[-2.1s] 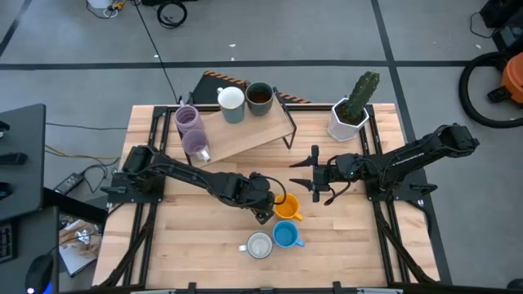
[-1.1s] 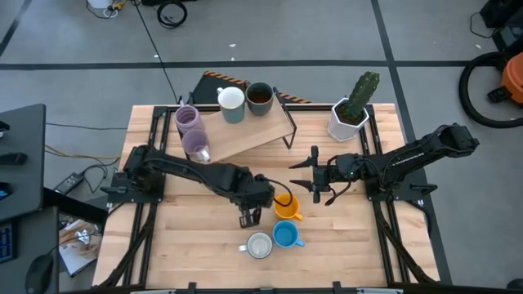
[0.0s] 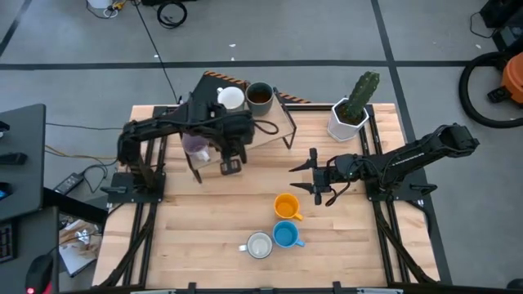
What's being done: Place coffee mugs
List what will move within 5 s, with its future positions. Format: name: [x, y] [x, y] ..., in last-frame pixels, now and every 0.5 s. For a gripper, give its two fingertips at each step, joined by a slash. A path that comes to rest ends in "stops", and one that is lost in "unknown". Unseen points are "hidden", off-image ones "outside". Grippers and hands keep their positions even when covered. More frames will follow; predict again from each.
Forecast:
green mug: [235, 149] [220, 136] [217, 127] [214, 123] [211, 119] [212, 117] [212, 116] [212, 114] stops
robot's left gripper: [238, 152]/[238, 152] [221, 143]/[221, 143] [219, 135]/[219, 135] [215, 130]/[215, 130] [212, 125]/[212, 126] [212, 122]/[212, 123] [214, 119]/[214, 120] [212, 115]/[212, 115] [215, 118]/[215, 118] stops

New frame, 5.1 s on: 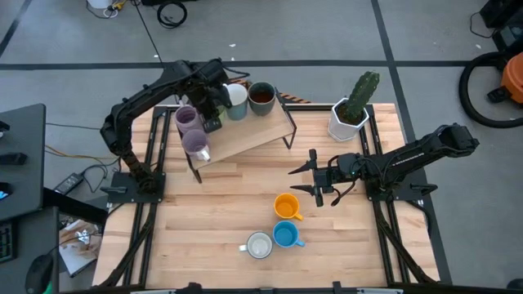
robot's left gripper: [217, 121]/[217, 121] [218, 120]/[219, 120] [218, 118]/[219, 122] [215, 113]/[217, 119] [217, 113]/[219, 121] [213, 106]/[217, 118] [241, 135]/[243, 146] [243, 186]/[243, 196] [239, 193]/[240, 203] [236, 205]/[237, 215] [230, 223]/[230, 233]
robot's right gripper: [290, 187]/[288, 174] [290, 187]/[288, 174] [290, 188]/[288, 175] [290, 188]/[288, 174] [290, 189]/[288, 175] [290, 189]/[288, 175] [289, 185]/[288, 173] [288, 182]/[288, 169] [288, 179]/[288, 167] [285, 197]/[283, 185] [296, 209]/[295, 197]

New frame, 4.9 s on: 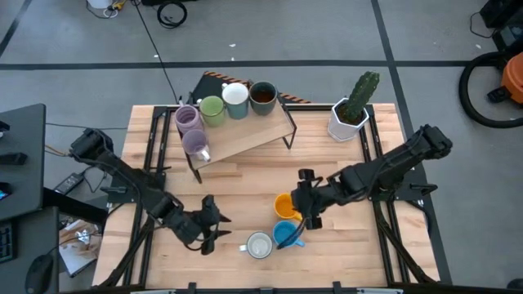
yellow mug: [287, 206] [287, 206] [287, 206] [287, 206] [287, 206] [287, 206] [287, 206] [287, 205] [287, 204] [286, 198] [286, 193]
robot's left gripper: [231, 222]/[231, 232] [229, 223]/[229, 233] [231, 212]/[232, 223] [240, 208]/[240, 218] [228, 194]/[228, 203] stops
robot's right gripper: [292, 209]/[291, 196] [306, 210]/[309, 198] [306, 211]/[311, 200] [303, 207]/[308, 197] [302, 206]/[307, 196] [300, 210]/[304, 199] [300, 222]/[303, 211] [296, 218]/[301, 209] [296, 215]/[299, 210] [297, 213]/[298, 211] [295, 210]/[296, 207]

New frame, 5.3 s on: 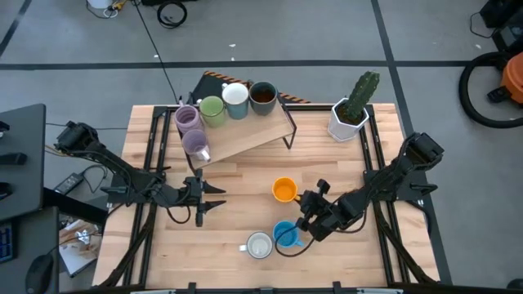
yellow mug: [285, 189] [283, 165] [280, 140] [278, 124] [278, 122] stops
robot's right gripper: [295, 199]/[296, 197] [293, 177]/[294, 175] [285, 143]/[287, 141] [284, 134]/[286, 132] [285, 128]/[288, 126] [282, 128]/[286, 124] [279, 132]/[287, 125] [279, 130]/[289, 121] [280, 128]/[290, 118] stops

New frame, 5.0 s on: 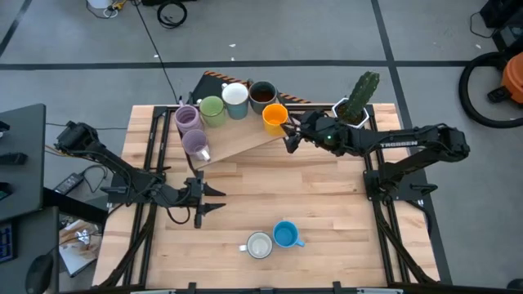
robot's left gripper: [226, 195]/[226, 204] [222, 204]/[222, 213] [220, 204]/[221, 213] [233, 227]/[233, 236] [234, 237]/[237, 245] [230, 246]/[233, 254] [220, 239]/[216, 248] [230, 254]/[222, 256] [238, 238]/[236, 247] [242, 245]/[241, 255] [247, 245]/[246, 253]
robot's right gripper: [280, 124]/[290, 115] [290, 134]/[298, 121] [295, 158]/[302, 145] [299, 171]/[306, 157] [303, 166]/[311, 152] [299, 163]/[307, 149] [298, 165]/[306, 151] [299, 164]/[306, 151] [298, 167]/[305, 155] stops

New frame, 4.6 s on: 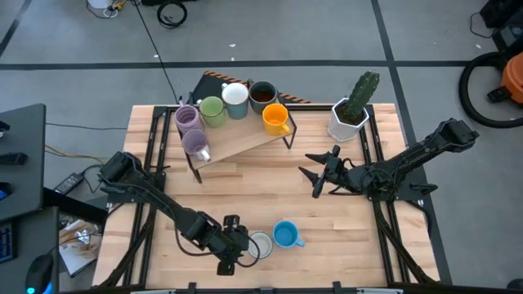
white mug: [258, 245] [260, 246] [258, 243] [252, 226] [247, 211] [246, 201] [251, 194] [253, 187] [257, 186] [258, 172] [258, 155]
robot's left gripper: [243, 244]/[242, 255] [247, 245]/[247, 252] [245, 241]/[245, 245] [240, 229]/[240, 233] [236, 213]/[238, 216] [236, 203]/[237, 207] [239, 199]/[241, 202] [242, 189]/[244, 192] [247, 190]/[249, 193] [250, 187]/[253, 190] [253, 168]/[255, 171]
robot's right gripper: [298, 167]/[305, 155] [298, 168]/[304, 156] [298, 168]/[304, 157] [297, 171]/[302, 159] [295, 181]/[297, 168] [295, 183]/[297, 169] [294, 181]/[297, 168] [296, 176]/[299, 162] [305, 172]/[308, 159] [306, 171]/[309, 157] [312, 167]/[315, 153]

